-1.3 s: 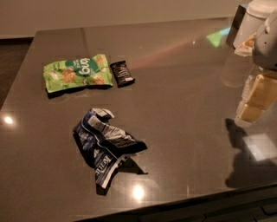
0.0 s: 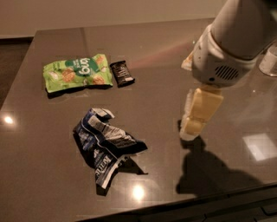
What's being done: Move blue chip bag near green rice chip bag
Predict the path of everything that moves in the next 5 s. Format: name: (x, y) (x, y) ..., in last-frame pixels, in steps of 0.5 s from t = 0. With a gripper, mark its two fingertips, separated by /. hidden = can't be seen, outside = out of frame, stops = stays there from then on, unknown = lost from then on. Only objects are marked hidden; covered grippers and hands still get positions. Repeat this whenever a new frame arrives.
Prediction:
blue chip bag: (106, 144) (106, 144) (106, 144) (105, 143) (101, 140) (91, 131) (81, 121) (72, 113) (61, 104) (54, 94) (63, 87)
robot gripper: (187, 137)/(186, 123) (159, 152)/(159, 135) (132, 161)/(134, 143) (121, 159)/(123, 144) (115, 147)/(117, 142) (103, 136)/(104, 131) (90, 124)/(92, 121) (78, 115)/(80, 112) (66, 106)/(67, 103) (58, 96)/(60, 93) (67, 89)/(69, 86)

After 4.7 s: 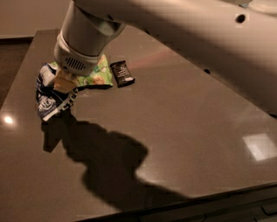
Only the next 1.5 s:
blue chip bag: (56, 90) (66, 85) (71, 90) (74, 101)
robot gripper: (60, 92)/(61, 89) (70, 87)/(72, 84) (74, 93)/(76, 85) (73, 104)/(77, 88)

